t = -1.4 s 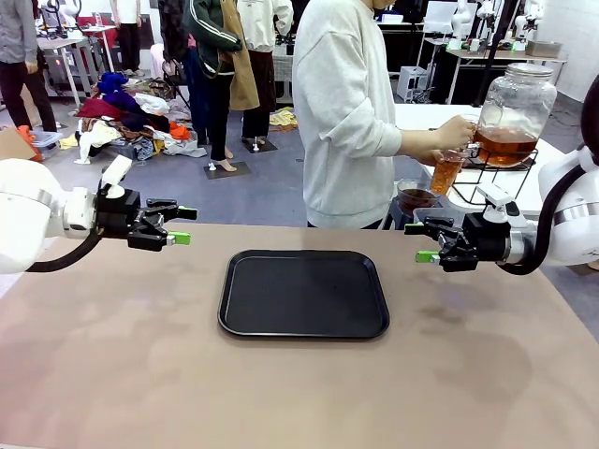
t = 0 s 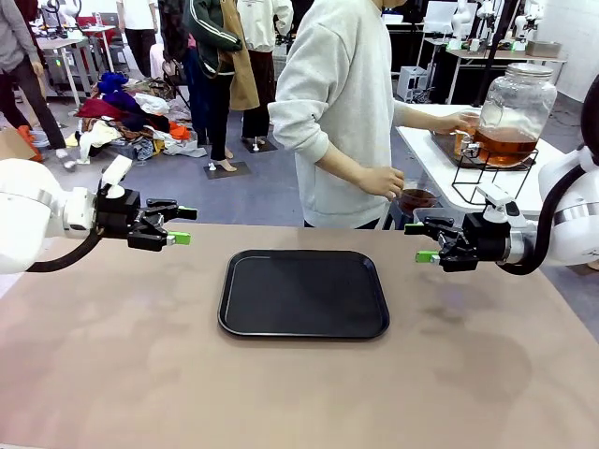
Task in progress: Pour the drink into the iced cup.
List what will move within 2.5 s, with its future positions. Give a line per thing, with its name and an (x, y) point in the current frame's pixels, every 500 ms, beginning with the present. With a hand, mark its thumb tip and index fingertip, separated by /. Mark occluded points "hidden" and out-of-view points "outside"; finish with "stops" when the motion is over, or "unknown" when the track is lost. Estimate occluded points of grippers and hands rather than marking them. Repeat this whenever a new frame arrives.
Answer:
hand on the left: (402, 175)/(402, 187) (395, 180)/(395, 192) (391, 183)/(391, 195) (396, 180)/(399, 191) (395, 180)/(399, 191) (383, 187)/(382, 197)
hand on the right: (470, 125)/(479, 119) (470, 129)/(480, 123) (446, 147)/(455, 142) (410, 170)/(417, 167) outside outside

